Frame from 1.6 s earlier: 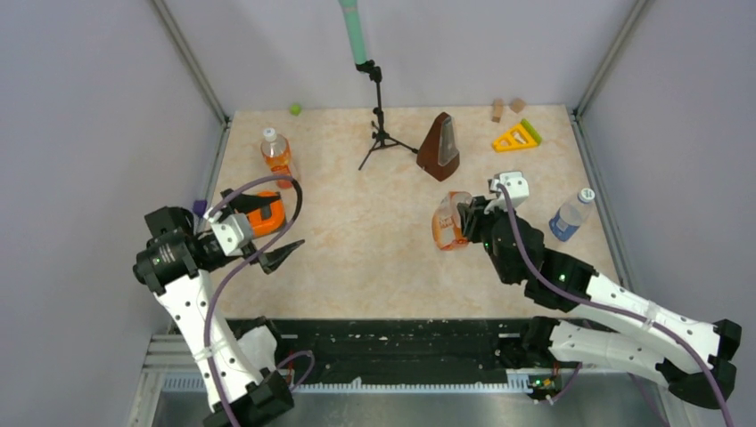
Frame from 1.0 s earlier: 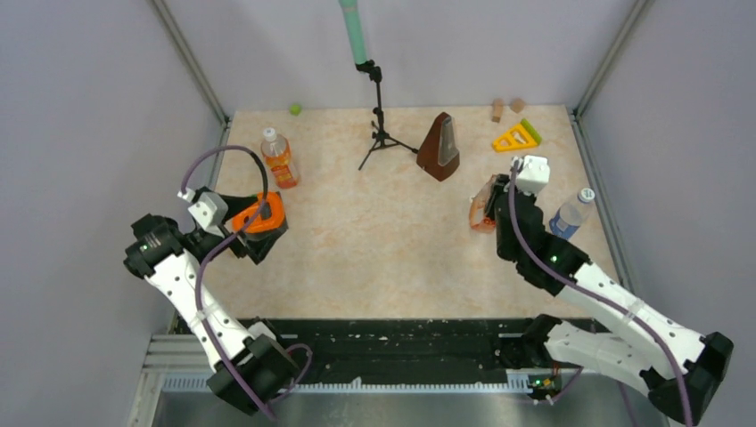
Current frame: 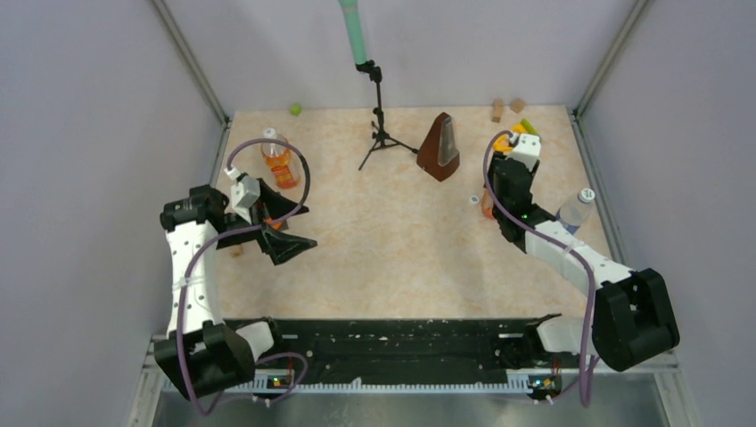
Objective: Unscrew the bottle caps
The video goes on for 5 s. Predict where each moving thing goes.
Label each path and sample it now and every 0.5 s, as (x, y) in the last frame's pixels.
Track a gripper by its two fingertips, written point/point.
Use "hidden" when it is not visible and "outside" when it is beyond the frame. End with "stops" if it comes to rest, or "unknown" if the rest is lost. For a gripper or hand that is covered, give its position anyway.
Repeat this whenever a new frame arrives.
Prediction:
robot's left gripper: (309, 210)/(316, 240) (321, 216)/(325, 247) (308, 217)/(317, 248) (351, 228)/(343, 265) (387, 266)/(368, 296) (391, 241)/(370, 278) (363, 259)/(351, 302) (323, 195)/(352, 220) (284, 191)/(319, 190) (245, 186)/(278, 171) (254, 180)/(286, 169)
robot's right gripper: (499, 168)/(518, 172) (496, 171)/(521, 176) (490, 164)/(519, 167) (475, 177)/(502, 176) (475, 186)/(500, 183) (476, 189)/(501, 186) (474, 192)/(497, 190) (463, 189)/(487, 187) (437, 177)/(465, 172) (402, 199)/(429, 189) (414, 199)/(441, 189)

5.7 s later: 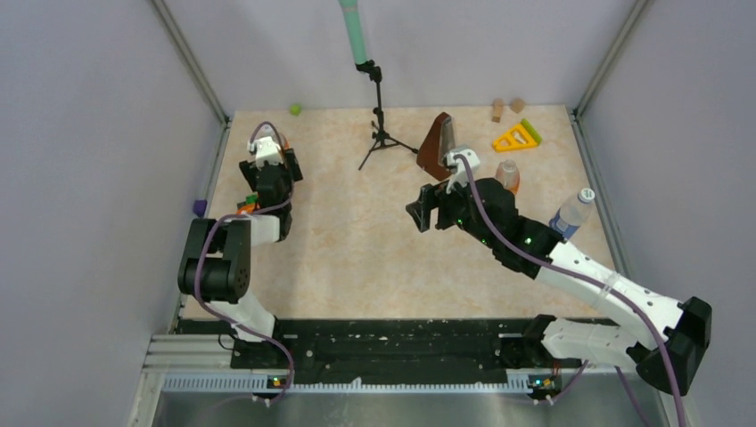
orange drink bottle with white cap: (279, 159) (279, 159) (279, 159) (292, 162) (308, 166) (345, 197) (360, 218) (375, 236) (390, 252) (397, 265) (399, 270)
white bottle cap: (269, 133) hidden hidden hidden (299, 140) (336, 174) (352, 192) (370, 206) (390, 219) (399, 231) (402, 235)
robot's left gripper: (258, 168)/(287, 159) (256, 159)/(287, 149) (260, 158)/(282, 150) (265, 163)/(281, 159) (291, 169)/(307, 171) (326, 199)/(340, 207) (337, 213)/(349, 224) (353, 226)/(361, 239) (372, 237)/(376, 251) (379, 248)/(381, 263) (381, 251)/(382, 266)
robot's right gripper: (408, 206)/(434, 194) (404, 210)/(429, 198) (402, 210)/(428, 198) (402, 209)/(427, 197) (404, 214)/(430, 202) (410, 211)/(436, 202) (406, 213)/(430, 206) (407, 219)/(430, 208) (403, 235)/(420, 215) (394, 241)/(408, 222) (392, 242)/(397, 234)

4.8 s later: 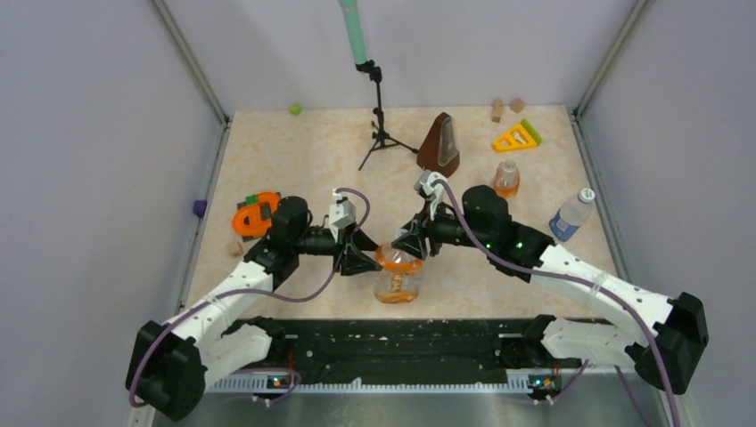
orange drink bottle with white cap: (399, 270) (399, 270) (392, 270) (385, 266) (382, 262) (379, 258) (375, 255) (373, 261) stops
white bottle cap: (402, 235) (402, 235) (401, 233) (402, 228) (402, 225) (405, 226) (408, 229) (414, 248) (417, 259) stops
robot's left gripper: (381, 251)/(382, 266) (380, 249)/(382, 265) (381, 236)/(386, 264) (382, 241)/(384, 270) (385, 244)/(387, 269) (385, 249)/(387, 264) (377, 241)/(385, 258) (381, 255)/(386, 277) (381, 252)/(386, 276) stops
robot's right gripper: (392, 243)/(399, 231) (391, 241)/(396, 233) (390, 238)/(395, 232) (391, 233)/(396, 226) (390, 230)/(395, 223) (393, 230)/(397, 224) (398, 238)/(412, 226) (412, 238)/(423, 231) (410, 250)/(419, 244) (411, 254)/(420, 249) (410, 257)/(419, 252)

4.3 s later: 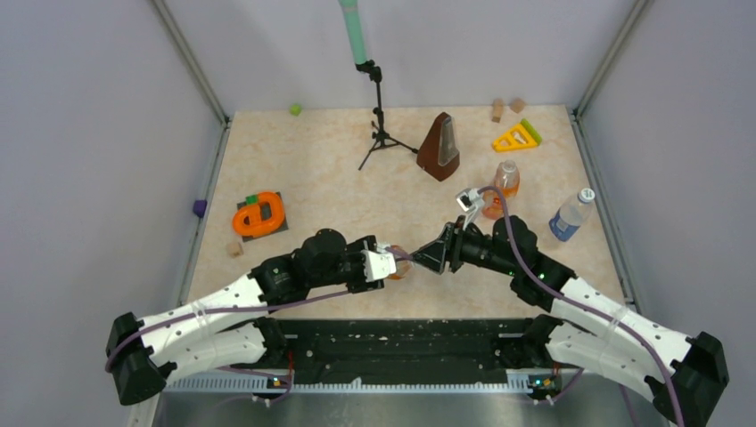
white bottle cap: (417, 258) (416, 258) (414, 257) (413, 257) stops
robot's left gripper: (379, 252)/(384, 275) (377, 252)/(381, 275) (376, 251)/(381, 274) (374, 253)/(381, 275) (367, 256)/(374, 277) stops
robot's right gripper: (410, 254)/(419, 249) (412, 254)/(420, 250) (412, 257)/(417, 255) (412, 258)/(416, 255) (406, 262)/(409, 256) (405, 264)/(410, 253) (408, 255)/(417, 244) (398, 257)/(404, 252) (403, 258)/(410, 252) stops

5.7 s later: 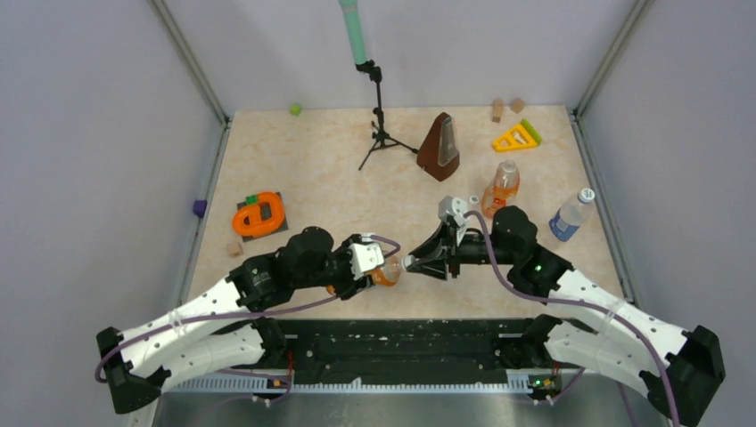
orange drink bottle with white cap: (366, 272) (367, 261) (370, 258) (369, 258) (367, 258) (369, 259) (370, 265) (367, 254) stops
white bottle cap: (408, 263) (406, 251) (408, 255) (406, 256) (408, 255) (410, 256) (412, 257) (406, 244) (407, 248) (409, 254) (408, 254)
robot's left gripper: (367, 259)/(374, 281) (366, 248)/(374, 270) (367, 247)/(373, 269) (367, 246)/(374, 268) (369, 245)/(375, 268) (370, 246)/(376, 269) (370, 251)/(377, 273) (363, 241)/(372, 262) (366, 241)/(373, 264) (373, 242)/(380, 265) (372, 241)/(379, 263)
robot's right gripper: (407, 266)/(408, 257) (407, 261)/(414, 242) (404, 240)/(412, 233) (403, 247)/(411, 239) (406, 255)/(412, 248) (409, 256)/(411, 252) (411, 258)/(414, 253) (407, 259)/(416, 239) (406, 235)/(415, 228) (402, 243)/(410, 238) (410, 253)/(418, 247)

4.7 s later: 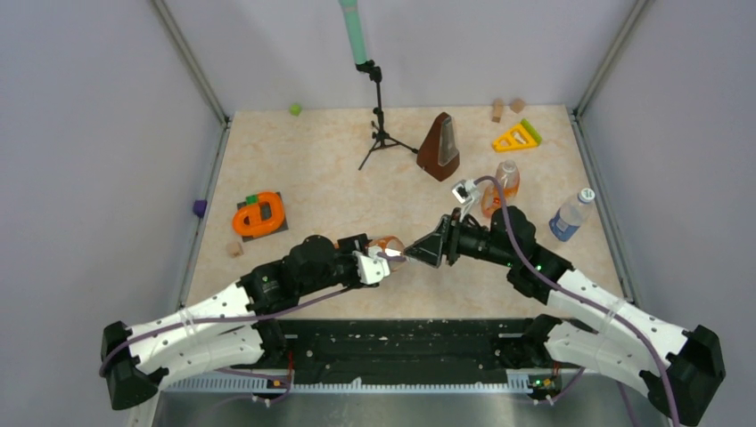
robot's left gripper: (373, 241)/(379, 264) (371, 241)/(378, 263) (368, 245)/(375, 268) (361, 252)/(368, 275) (360, 254)/(367, 277) (361, 239)/(369, 262) (371, 244)/(377, 267) (371, 245)/(378, 268) (371, 245)/(377, 268) (372, 247)/(378, 270) (365, 252)/(372, 274)
robot's right gripper: (405, 249)/(414, 243) (412, 252)/(416, 248) (409, 256)/(412, 251) (403, 261)/(404, 252) (403, 268)/(403, 253) (421, 251)/(433, 232) (412, 238)/(423, 229) (407, 247)/(416, 237) (408, 260)/(415, 251) (410, 264)/(414, 257) (402, 265)/(403, 255)

